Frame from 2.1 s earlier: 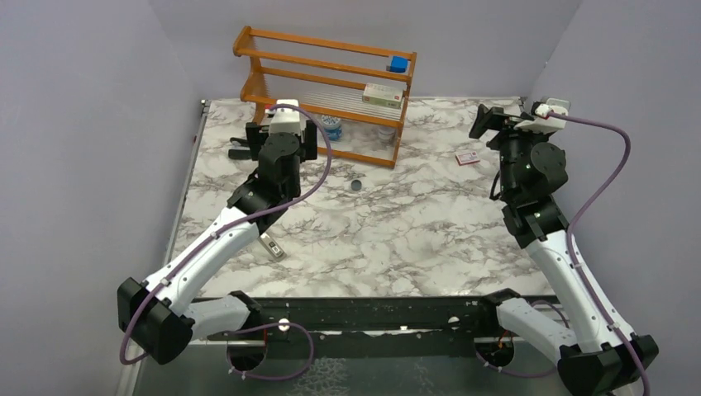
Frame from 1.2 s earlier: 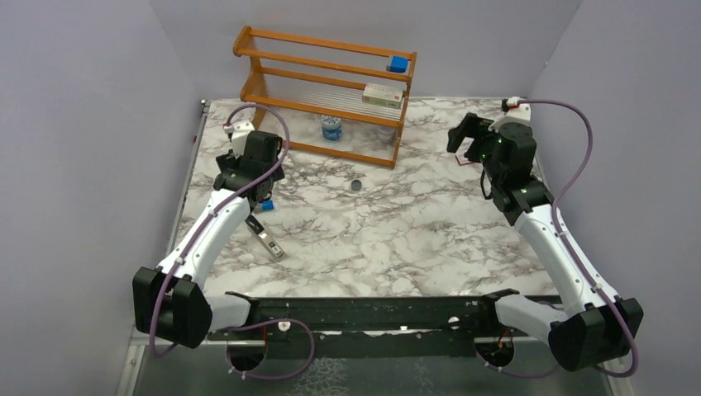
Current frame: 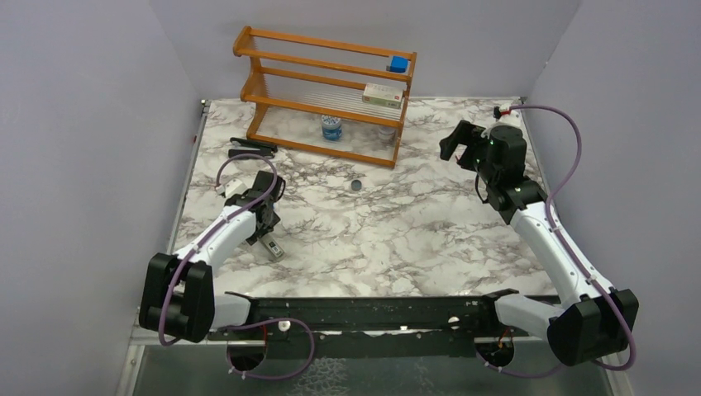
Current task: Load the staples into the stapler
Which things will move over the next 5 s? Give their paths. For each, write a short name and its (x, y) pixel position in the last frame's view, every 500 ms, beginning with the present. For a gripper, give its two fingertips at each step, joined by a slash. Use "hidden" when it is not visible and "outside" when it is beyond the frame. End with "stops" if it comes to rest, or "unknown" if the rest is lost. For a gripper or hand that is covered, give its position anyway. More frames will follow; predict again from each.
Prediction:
silver-grey stapler: (265, 237) (271, 233) (318, 214) (345, 205) (363, 198) (365, 198) (361, 203) (357, 207) (356, 207) (358, 195) (365, 171)
robot's left gripper: (253, 236)/(266, 224) (260, 226)/(267, 221) (313, 202)/(322, 202) (348, 194)/(355, 200) (367, 187)/(372, 194) (369, 187)/(375, 194) (368, 192)/(373, 199) (367, 191)/(373, 198) (366, 191)/(372, 197) (363, 164)/(370, 171) (360, 156)/(366, 164)
robot's right gripper: (444, 141)/(474, 149) (444, 141)/(474, 149) (441, 150)/(468, 158) (401, 170)/(424, 170) (381, 176)/(402, 174) (384, 174)/(403, 175) (383, 187)/(387, 187) (382, 193)/(390, 194) (380, 194)/(387, 195) (380, 231)/(387, 232) (388, 187)/(402, 183)

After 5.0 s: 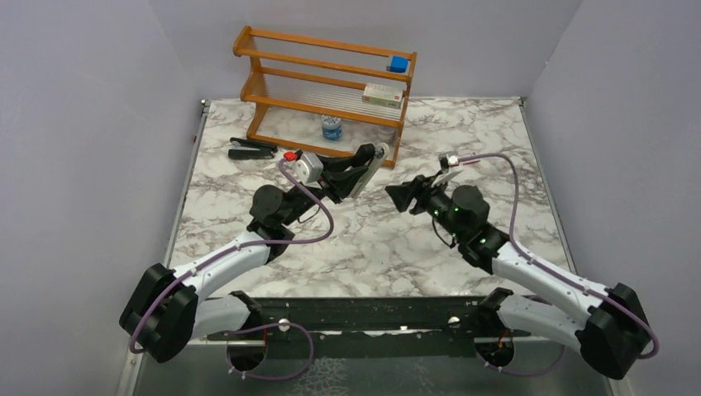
silver-grey stapler: (365, 171) (364, 175) (366, 179) (363, 185) (357, 192) (357, 178) (361, 149) (365, 162) (366, 168) (370, 169) (379, 175)
robot's left gripper: (360, 156)/(366, 164) (364, 168)/(369, 176) (366, 168)/(371, 176) (369, 171)/(374, 178) (369, 176)/(374, 182) (355, 129)/(362, 137) (355, 131)/(361, 139) (362, 146)/(368, 155) (365, 151)/(369, 161) (368, 153)/(373, 164) (378, 133)/(389, 158)
robot's right gripper: (388, 186)/(403, 182) (401, 135)/(425, 128) (380, 154)/(401, 150) (375, 166)/(395, 164) (373, 174)/(391, 176) (359, 244)/(377, 240) (367, 204)/(388, 196) (392, 147)/(410, 145) (385, 146)/(396, 146) (384, 144)/(385, 144) (383, 150)/(384, 150)

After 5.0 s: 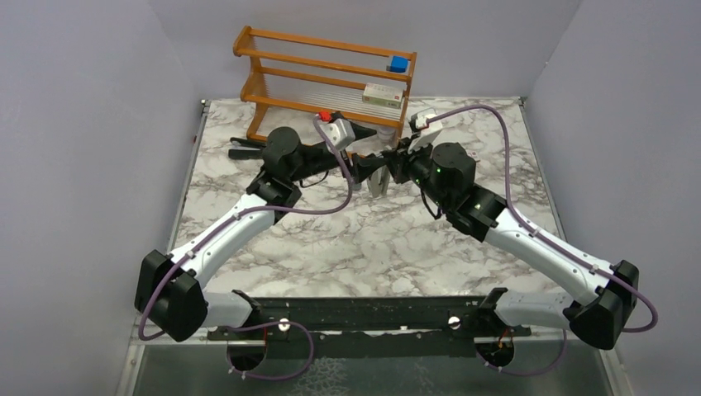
silver-grey stapler: (379, 175) (383, 171) (385, 168) (386, 168) (392, 168) (414, 159) (389, 171) (384, 171) (384, 171) (370, 184) (333, 210)
robot's left gripper: (378, 133)/(389, 158) (381, 154)/(386, 168) (353, 170)/(356, 178) (346, 178)/(349, 186) (341, 184)/(348, 197) (331, 172)/(348, 198) (377, 154)/(385, 178) (389, 162)/(392, 175) (388, 162)/(390, 167) (369, 172)/(371, 177) (345, 205)/(345, 211)
robot's right gripper: (383, 150)/(384, 150) (387, 148)/(387, 148) (427, 141)/(428, 141) (424, 136)/(425, 136) (430, 132)/(432, 132) (439, 125)/(440, 125) (418, 133)/(419, 133) (412, 135)/(413, 135) (412, 136)/(415, 136) (436, 127)/(448, 126) (427, 136)/(439, 135)

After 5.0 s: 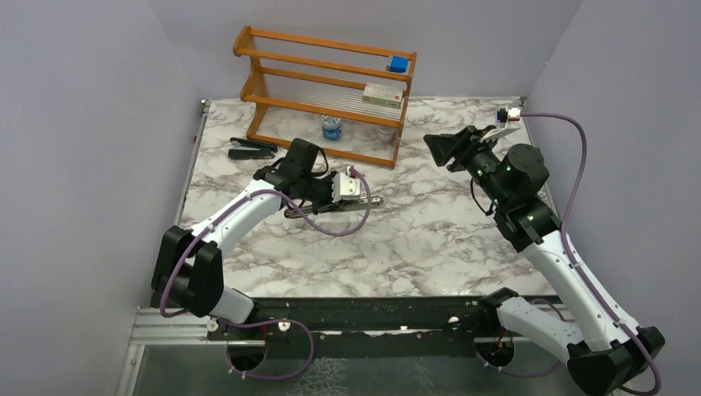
robot's left gripper: (346, 203)/(346, 209) (342, 206)/(340, 210) (344, 202)/(331, 226) (312, 138)/(324, 169) (214, 140)/(246, 136) (210, 158)/(225, 135) (225, 164)/(229, 143) (228, 158)/(229, 145) (232, 159)/(233, 144) (233, 160)/(235, 147) (231, 159)/(232, 151)
robot's right gripper: (427, 135)/(440, 134) (423, 142)/(435, 141) (423, 148)/(436, 146) (418, 153)/(431, 152) (414, 158)/(426, 157) (413, 161)/(425, 161) stops

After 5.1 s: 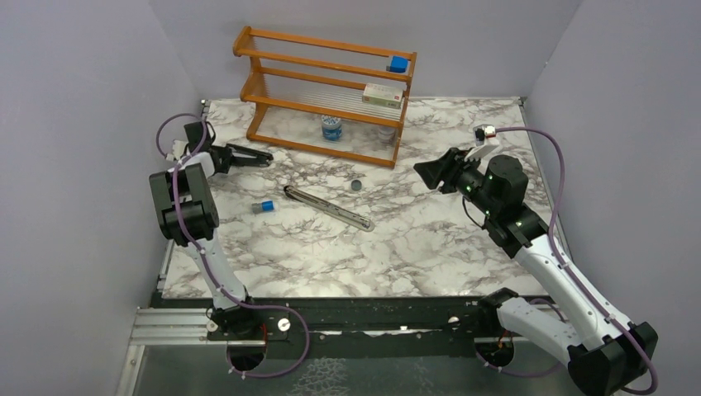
black stapler: (249, 156) (261, 147) (289, 141) (326, 175) (333, 177) (333, 177) (333, 177) (345, 157) (371, 165) (380, 172) (382, 175)
robot's left gripper: (228, 163)/(229, 156) (234, 156)/(237, 149) (272, 127)/(279, 125) (332, 122)/(332, 122) (329, 148)/(340, 155) (335, 158)/(345, 166) (338, 171)/(343, 175) (341, 153)/(347, 159) (375, 158)/(380, 164) (383, 161)/(387, 168) (389, 165)/(393, 173)
robot's right gripper: (417, 164)/(429, 164) (416, 164)/(428, 164) (405, 173)/(417, 171) (392, 165)/(405, 159) (393, 172)/(406, 166) (394, 180)/(408, 174) (395, 183)/(409, 177) (397, 173)/(410, 173) (394, 156)/(404, 157) (398, 152)/(405, 155) (394, 154)/(395, 155)

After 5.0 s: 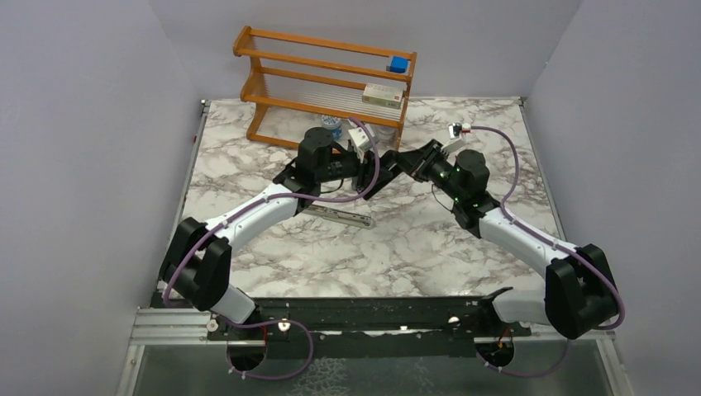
black stapler: (382, 175) (399, 175) (406, 174) (407, 175) (404, 173) (414, 168) (411, 168) (407, 170) (403, 171) (381, 163) (360, 153)
robot's left gripper: (389, 165)/(393, 173) (387, 149)/(401, 177) (407, 154)/(412, 172) (406, 164)/(409, 172) (367, 170)/(371, 177) (353, 177)/(365, 190) (363, 157)/(375, 175) (403, 162)/(406, 177) (405, 167)/(407, 172) (382, 153)/(384, 159) (356, 153)/(356, 159)
robot's right gripper: (394, 154)/(395, 155) (403, 152)/(405, 152) (410, 155)/(412, 154) (418, 158)/(420, 158) (436, 146)/(438, 147) (446, 132)/(448, 132) (442, 135)/(443, 135) (431, 140)/(432, 140) (430, 140)/(432, 140) (442, 135)/(452, 138) (454, 134)/(466, 136)

